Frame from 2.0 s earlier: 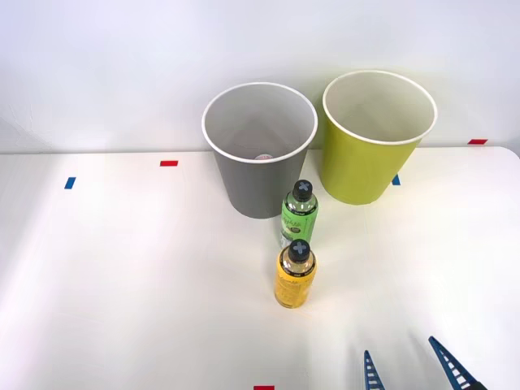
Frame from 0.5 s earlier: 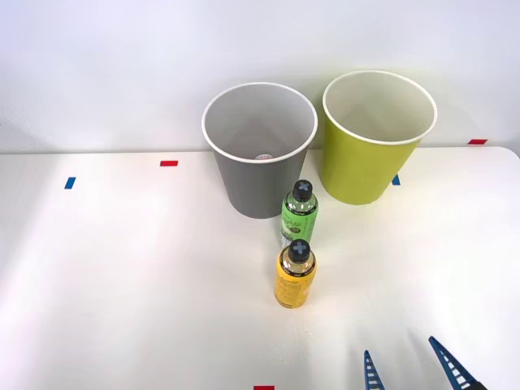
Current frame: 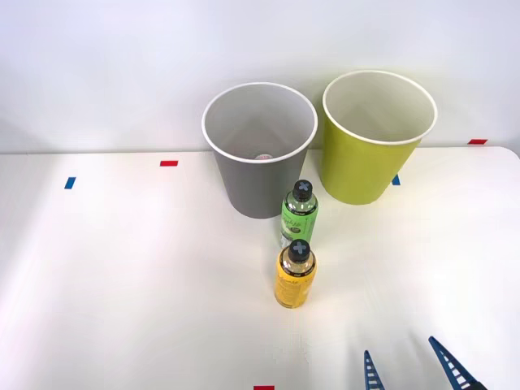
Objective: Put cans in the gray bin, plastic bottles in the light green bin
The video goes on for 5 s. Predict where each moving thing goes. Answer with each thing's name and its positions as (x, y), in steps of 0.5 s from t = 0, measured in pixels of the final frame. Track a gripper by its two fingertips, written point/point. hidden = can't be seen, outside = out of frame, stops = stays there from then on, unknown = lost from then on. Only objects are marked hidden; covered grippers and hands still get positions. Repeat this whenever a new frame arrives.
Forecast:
yellow plastic bottle: (295, 276) (295, 276) (295, 276) (295, 276) (295, 276) (296, 275) (297, 272) (297, 272) (297, 272) (299, 276) (307, 280)
robot's right gripper: (369, 354)/(430, 342) (369, 354)/(430, 342) (365, 360)/(424, 342) (332, 351)/(383, 317) (292, 310)/(339, 276) (282, 282)/(327, 252) (276, 276)/(321, 244) (270, 279)/(316, 245) (271, 273)/(307, 247) (286, 260)/(291, 256) (299, 272)/(305, 268)

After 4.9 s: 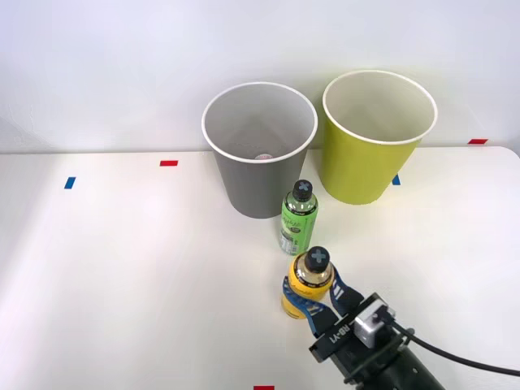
yellow plastic bottle: (307, 284) (314, 234) (337, 130) (355, 60) (368, 31) (385, 40) (382, 92) (379, 141) stops
robot's right gripper: (297, 271)/(303, 267) (302, 204)/(309, 200) (328, 107)/(335, 104) (348, 35)/(355, 34) (368, 6)/(374, 6) (380, 14)/(387, 14) (373, 13)/(397, 11) (351, 8)/(406, 6) (351, 21)/(405, 20) (378, 87)/(432, 87) (405, 188)/(455, 194)

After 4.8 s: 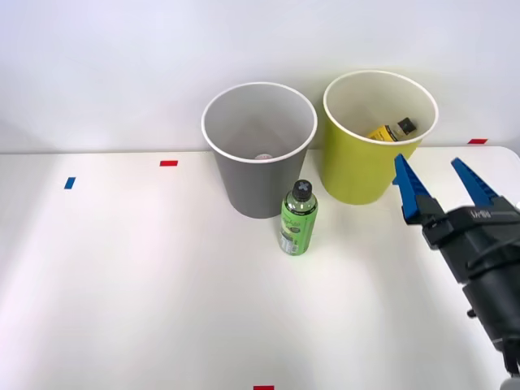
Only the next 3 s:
robot's right gripper: (402, 157)/(454, 160) (408, 223)/(460, 231) (410, 253)/(468, 259) (389, 295)/(449, 295) (348, 336)/(404, 321) (326, 340)/(380, 321) (326, 343)/(382, 327)

